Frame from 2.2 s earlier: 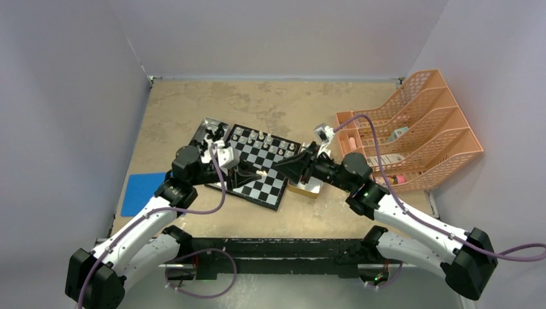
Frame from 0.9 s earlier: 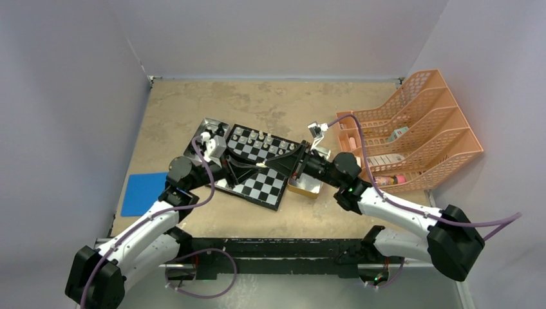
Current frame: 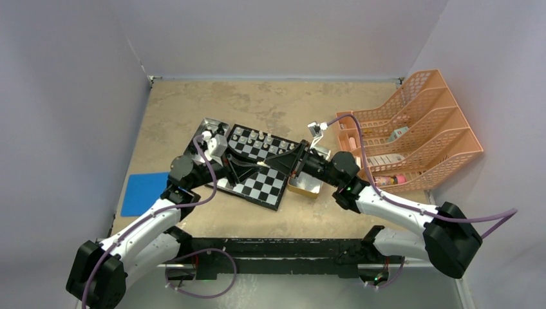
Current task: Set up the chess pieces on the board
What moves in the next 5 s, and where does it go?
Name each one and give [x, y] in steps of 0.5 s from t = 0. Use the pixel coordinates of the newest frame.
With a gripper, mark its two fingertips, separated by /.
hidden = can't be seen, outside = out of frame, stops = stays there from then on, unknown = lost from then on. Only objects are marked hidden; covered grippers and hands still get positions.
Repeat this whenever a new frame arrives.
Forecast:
white chess piece: [262, 164] [263, 164] [263, 154] hidden hidden hidden hidden [250, 141] stops
robot's left gripper: [261, 161]/[263, 165] [262, 161]/[263, 165] [257, 157]/[263, 170] [240, 154]/[252, 175] [223, 156]/[240, 179] [215, 155]/[234, 179] [214, 156]/[234, 179] [214, 157]/[233, 179] [213, 156]/[233, 178] [209, 155]/[231, 170] [217, 162]/[238, 174]
robot's right gripper: [265, 161]/[266, 160] [267, 161]/[267, 161] [268, 155]/[268, 155] [254, 120]/[254, 120] [247, 118]/[247, 118] [245, 121]/[245, 121] [245, 126]/[245, 126] [245, 129]/[247, 128] [243, 130]/[249, 127] [259, 115]/[266, 114] [293, 148]/[302, 147]

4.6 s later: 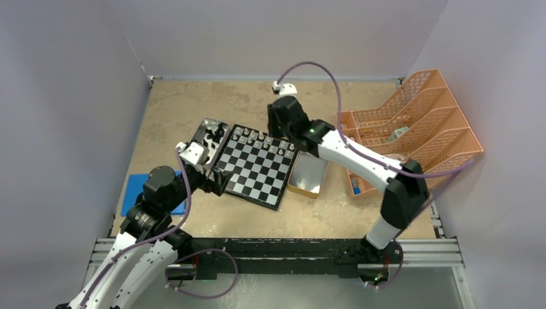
robot's left gripper: [210, 157]/[233, 171] [217, 162]/[238, 173] [216, 156]/[236, 158] [210, 174]/[229, 170] [207, 180]/[226, 177] [207, 179]/[226, 176] [208, 179]/[227, 176] [208, 178]/[227, 176] [209, 176]/[228, 174] [210, 176]/[229, 174] [213, 172]/[232, 171]
robot's right gripper: [269, 125]/[277, 124] [295, 145]/[305, 145] [295, 148]/[303, 148] [303, 165]/[310, 166] [296, 176]/[305, 178] [294, 179]/[300, 181] [298, 169]/[298, 169] [293, 176]/[304, 178] [295, 183]/[301, 184] [295, 170]/[296, 170] [300, 166]/[306, 167]

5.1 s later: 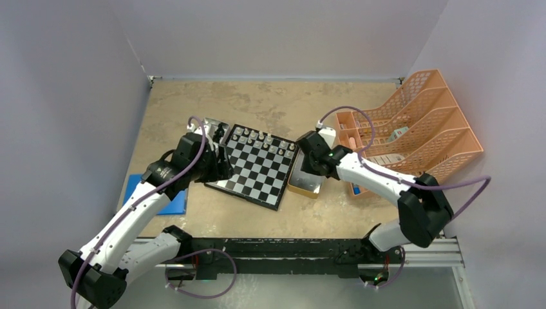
white chess piece: [317, 190] [320, 191] [321, 191] [321, 191] [321, 191] [321, 197] [328, 206] [319, 205] [316, 197] [314, 189] [308, 184]
open gold metal tin: [308, 174] [310, 174] [311, 175] [311, 175] [311, 176] [312, 183] [316, 194] [308, 189] [308, 182] [309, 176] [309, 176]
robot's left gripper: [215, 173]/[233, 171] [217, 172]/[235, 171] [218, 169]/[237, 169] [218, 162]/[237, 164] [216, 161]/[235, 163] [217, 159]/[236, 162] stops
robot's right gripper: [305, 167]/[311, 168] [318, 184]/[323, 185] [314, 185]/[319, 186] [304, 152]/[310, 153] [296, 155]/[300, 156] [295, 169]/[295, 169] [298, 183]/[298, 183] [290, 174]/[290, 174] [294, 165]/[294, 165] [290, 155]/[298, 157] [306, 172]/[315, 177]

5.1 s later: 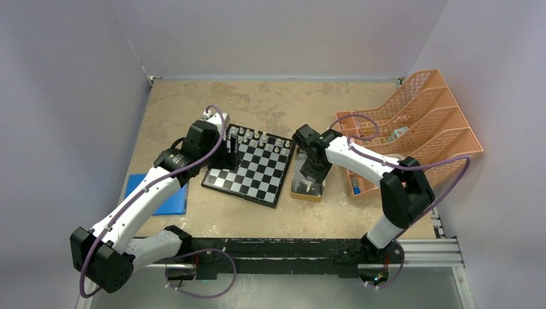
white chess piece: [308, 184] [310, 186] [307, 184] [291, 163] [276, 145] [270, 139] [263, 133] [261, 130] [261, 137] [256, 157] [254, 163]
robot's left gripper: [221, 158]/[240, 160] [221, 158]/[240, 161] [222, 157]/[240, 160] [229, 152]/[245, 153] [248, 143]/[259, 142] [258, 137]/[266, 135] [260, 135]/[264, 135] [262, 134]/[263, 133] [260, 141]/[261, 141] [253, 164]/[254, 164] [251, 171]/[252, 171]
robot's right gripper: [308, 177]/[316, 181] [308, 182]/[315, 186] [309, 184]/[313, 186] [301, 161]/[305, 163] [270, 139]/[273, 142] [259, 126]/[261, 131] [259, 125]/[261, 130] [259, 124]/[261, 128] [269, 127]/[273, 135] [291, 143]/[299, 146] [293, 158]/[299, 159]

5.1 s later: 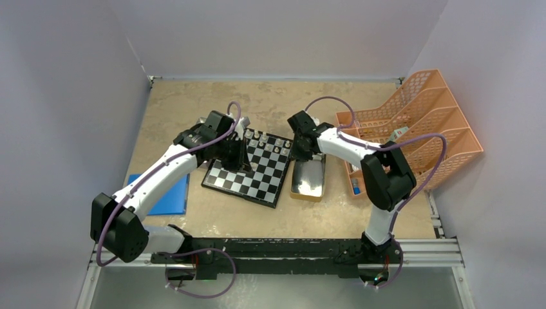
white chess piece: [253, 165] [253, 167] [254, 167] [255, 167] [256, 168] [259, 169] hidden [271, 165] [268, 172] [263, 177] [269, 176]
robot's left gripper: [251, 171]/[252, 171] [251, 174]/[252, 174] [253, 173]/[253, 173] [254, 171]/[255, 172] [253, 171]/[255, 171] [254, 172]/[261, 173] [250, 155]/[258, 155] [238, 159]/[245, 157] [236, 163]/[244, 166] [232, 159]/[240, 163] [232, 159]/[240, 163]
robot's right gripper: [293, 159]/[297, 159] [293, 152]/[294, 152] [297, 150]/[297, 150] [295, 149]/[302, 152] [306, 142]/[316, 147] [311, 147]/[321, 151] [296, 140]/[303, 141] [276, 151]/[283, 149] [271, 157]/[278, 154] [252, 167]/[260, 166] [256, 165]/[264, 165]

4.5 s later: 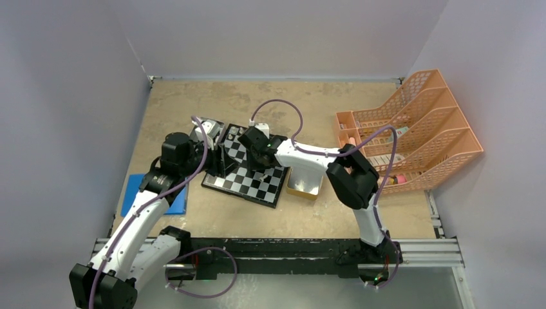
white chess piece: [263, 178] [270, 176] [277, 174] [278, 175] hidden hidden hidden hidden [253, 155] stops
robot's left gripper: [232, 159]/[240, 163] [232, 159]/[240, 163] [231, 158]/[239, 162] [228, 156]/[237, 161] [228, 156]/[236, 161] [228, 156]/[237, 161] [227, 155]/[235, 159] [236, 165]/[243, 166] [246, 162]/[251, 164] [252, 159]/[254, 161] [252, 159]/[254, 161]
robot's right gripper: [252, 166]/[260, 165] [257, 166]/[265, 166] [261, 164]/[271, 161] [265, 171]/[273, 165] [272, 175]/[278, 169] [274, 174]/[277, 171] [275, 174]/[276, 173] [255, 152]/[256, 152] [250, 148]/[251, 148] stops

